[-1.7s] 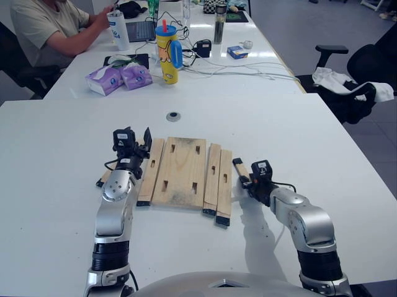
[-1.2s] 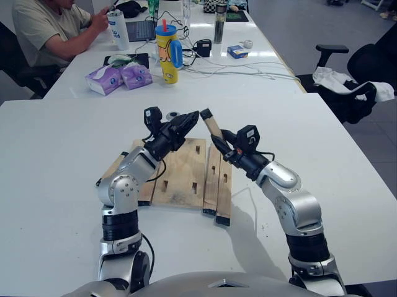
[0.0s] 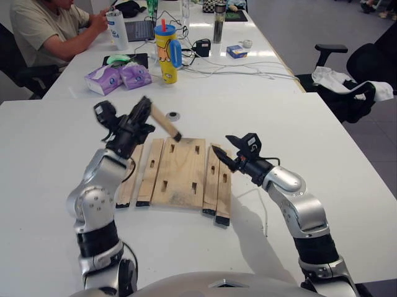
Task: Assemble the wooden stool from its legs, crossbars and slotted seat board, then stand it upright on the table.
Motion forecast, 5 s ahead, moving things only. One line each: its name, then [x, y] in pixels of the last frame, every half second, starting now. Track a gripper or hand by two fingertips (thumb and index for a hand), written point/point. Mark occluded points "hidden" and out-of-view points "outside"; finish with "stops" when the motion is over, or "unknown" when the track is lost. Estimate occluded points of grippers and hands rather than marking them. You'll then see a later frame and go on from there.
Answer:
short wooden crossbar: [163, 120] [145, 146] [139, 149] [140, 148] [141, 148] [141, 149] [142, 150] [138, 149] [138, 150] [141, 152] [141, 153]
left gripper: [145, 97]/[150, 101] [132, 128]/[137, 131] [126, 133]/[131, 135] [129, 130]/[134, 131] [131, 131]/[136, 130] [133, 135]/[138, 135] [135, 138]/[142, 138] [129, 144]/[145, 142] [106, 73]/[132, 75] [134, 105]/[154, 106] [129, 106]/[151, 107]
right gripper: [212, 145]/[225, 135] [218, 137]/[233, 131] [216, 138]/[231, 131] [213, 140]/[227, 133] [211, 143]/[225, 136] [210, 147]/[224, 139] [209, 148]/[224, 140] [208, 146]/[223, 139] [207, 146]/[220, 139] [204, 146]/[218, 139] [203, 146]/[217, 139]

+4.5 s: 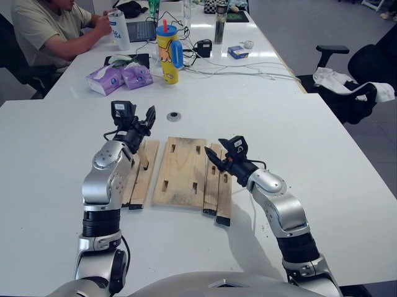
short wooden crossbar: [141, 152] [141, 153] [141, 153] [141, 152] [142, 153] [143, 153] [151, 144] [170, 121] [190, 98] [196, 101] [203, 104]
slotted wooden leg: [145, 174] [145, 174] [145, 174] [145, 174] [145, 174] [145, 174] [157, 166] [185, 146] [213, 126] [221, 129] [229, 132]
left gripper: [134, 105]/[154, 106] [129, 106]/[151, 107] [124, 106]/[146, 106] [120, 107]/[143, 106] [125, 119]/[146, 118] [133, 134]/[148, 135] [144, 129]/[151, 131] [161, 102]/[168, 105] [177, 75]/[185, 79] [161, 81]/[168, 83] [144, 86]/[151, 86]
right gripper: [204, 146]/[218, 139] [203, 146]/[217, 139] [202, 147]/[216, 140] [203, 149]/[217, 142] [204, 152]/[217, 145] [205, 152]/[219, 145] [211, 142]/[222, 139] [220, 122]/[222, 130] [230, 102]/[222, 120] [237, 104]/[230, 116] [245, 105]/[238, 111]

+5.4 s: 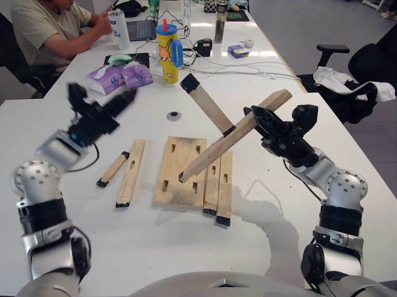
slotted wooden seat board: [181, 172] [182, 172] [183, 170] [183, 170] [184, 169] [188, 161] [186, 160] stops
short wooden crossbar: [208, 106] [192, 140] [189, 143] [191, 142] [178, 159] [182, 157] [181, 153] [180, 149] stops
slotted wooden leg: [236, 135] [222, 156] [220, 155] [222, 152] [213, 158] [215, 155] [212, 151] [210, 147] stops
slotted wooden leg: [225, 187] [225, 187] [225, 187] [225, 187] [226, 188] [230, 189] [229, 188] [228, 188] [232, 187] [237, 186] [242, 184]
left gripper: [130, 90]/[137, 89] [168, 178]/[174, 196] [174, 186]/[177, 207] [175, 185]/[176, 206] [176, 184]/[179, 205] [182, 178]/[189, 197] [182, 177]/[189, 193] [182, 177]/[190, 188] [183, 176]/[191, 187] stops
right gripper: [251, 106]/[244, 108] [225, 138]/[224, 131] [220, 142]/[220, 132] [221, 142]/[221, 130] [204, 158]/[205, 142] [198, 167]/[201, 147] [201, 178]/[209, 165] [204, 189]/[217, 184] [205, 192]/[219, 188] [206, 194]/[221, 188] [212, 189]/[226, 184]
hand on the left: [107, 11]/[111, 9] [107, 13]/[112, 12] [109, 13]/[114, 11] [110, 13]/[115, 12] [112, 19]/[117, 17] [114, 22]/[119, 20] [112, 21]/[117, 20] [110, 21]/[116, 19] [111, 22]/[116, 20] [112, 24]/[117, 22] [98, 36]/[103, 35]
hand on the right: [105, 13]/[110, 14] [105, 13]/[110, 14] [106, 13]/[111, 14] [107, 13]/[112, 14] [109, 19]/[114, 20] [112, 21]/[117, 22] [110, 21]/[115, 22] [108, 21]/[113, 22] [108, 23]/[113, 24] [109, 25]/[114, 26] [100, 35]/[105, 38]

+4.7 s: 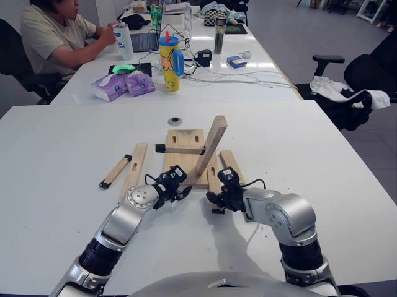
short wooden crossbar: [181, 149] [181, 148] [182, 147] [182, 145] [182, 145] [182, 145] [182, 145] [182, 145] [182, 145] [194, 142] [194, 142]
slotted wooden leg: [211, 146] [212, 144] [212, 142] [213, 140] [214, 140] [213, 140] [213, 140] [213, 140] [214, 140] [224, 132] [223, 132]
slotted wooden leg: [215, 180] [223, 178] [233, 154] [236, 98] [222, 85] [208, 132] [198, 161] [183, 174] [118, 155] [113, 135] [147, 147]
slotted wooden leg: [239, 185] [244, 183] [249, 182] [251, 180] stops
left gripper: [185, 176]/[192, 186] [186, 175]/[193, 185] [186, 170]/[195, 180] [190, 159]/[202, 172] [190, 135]/[198, 148] [182, 110]/[185, 115] [178, 123]/[183, 129] [160, 143]/[169, 149] [104, 132]/[110, 138] [102, 115]/[107, 123] [139, 129]/[145, 138]
right gripper: [207, 194]/[221, 188] [216, 186]/[229, 181] [227, 160]/[240, 157] [232, 111]/[246, 111] [226, 108]/[238, 105] [221, 157]/[228, 146] [217, 177]/[219, 163] [212, 174]/[210, 164] [181, 170]/[192, 166] [187, 166]/[202, 163] [184, 175]/[200, 165]
hand on the left: [112, 25]/[118, 23] [88, 43]/[93, 44] [63, 47]/[67, 49] [40, 30]/[44, 32] [28, 20]/[32, 22] outside outside [4, 2]/[7, 0] outside outside [2, 2]/[5, 0]
hand on the right: [110, 25]/[115, 27] [93, 42]/[98, 46] [78, 54]/[83, 59] [69, 57]/[74, 62] [67, 58]/[71, 63] [66, 56]/[69, 62] [53, 42]/[54, 46] [17, 11]/[14, 8] [5, 3]/[2, 0] [4, 2]/[1, 0] [8, 3]/[5, 0]

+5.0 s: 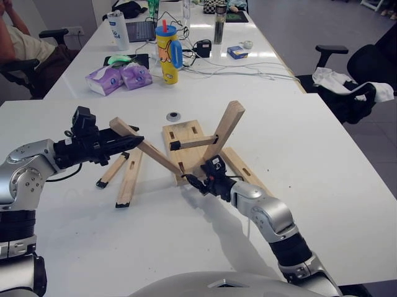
slotted wooden seat board: [188, 152] [188, 152] [195, 151] [197, 150] stops
short wooden crossbar: [194, 142] [194, 142] [198, 141] stops
slotted wooden leg: [223, 132] [223, 132] [229, 133] [231, 134] [232, 133] [234, 130] [233, 131] [230, 132] stops
slotted wooden leg: [147, 147] [150, 144] [164, 142] [170, 144] [172, 143] [174, 141] [173, 139] stops
left gripper: [139, 129]/[145, 138] [145, 126]/[149, 139] [164, 125]/[168, 138] [172, 127]/[176, 141] [175, 126]/[179, 140] [176, 124]/[181, 137] [175, 122]/[180, 136] [171, 120]/[175, 135] [154, 96]/[161, 110] [118, 13]/[134, 15] [163, 62]/[183, 72]
right gripper: [184, 175]/[200, 165] [183, 178]/[198, 167] [182, 179]/[197, 168] [181, 178]/[195, 168] [181, 161]/[193, 153] [184, 134]/[190, 129] [189, 142]/[194, 138] [198, 167]/[202, 165] [194, 166]/[199, 162] [193, 164]/[198, 161] [191, 164]/[195, 161]

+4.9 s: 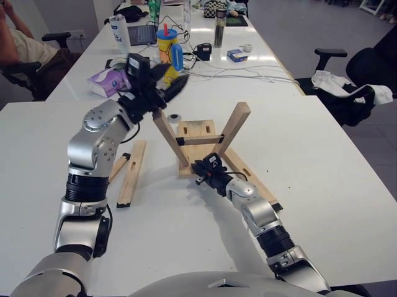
slotted wooden seat board: [199, 148] [199, 148] [198, 148] [195, 149] [189, 152] [184, 157] [171, 168] [175, 171] [179, 173] [184, 174] [184, 173]
short wooden crossbar: [200, 140] [200, 139] [200, 139] [194, 141] [182, 144] [165, 147] [136, 145] [150, 138] [164, 130] [177, 122] [178, 121]
slotted wooden leg: [230, 133] [231, 133] [230, 132] [224, 135] [211, 143] [184, 153] [138, 163] [160, 147] [182, 130] [202, 115] [203, 114]
slotted wooden leg: [171, 138] [171, 138] [170, 137] [164, 137] [152, 136] [138, 131] [130, 125] [137, 124] [143, 123] [151, 121] [151, 119]
slotted wooden leg: [252, 179] [252, 179] [251, 179] [249, 179] hidden [252, 179] [265, 195] [264, 196] stops
left gripper: [170, 64]/[189, 75] [137, 55]/[162, 62] [116, 82]/[142, 85] [112, 131]/[135, 132] [110, 131]/[131, 133] [72, 136]/[96, 145] [115, 166]/[133, 178] [124, 161]/[142, 172] [133, 157]/[151, 166] [140, 152]/[158, 161] [131, 148]/[150, 154]
right gripper: [191, 164]/[195, 161] [191, 162]/[195, 159] [211, 157]/[215, 155] [234, 151]/[238, 149] [215, 149]/[219, 147] [189, 148]/[192, 145] [177, 153]/[181, 152] [174, 168]/[177, 164] [171, 182]/[173, 177] [168, 186]/[170, 184] [213, 162]/[216, 159]

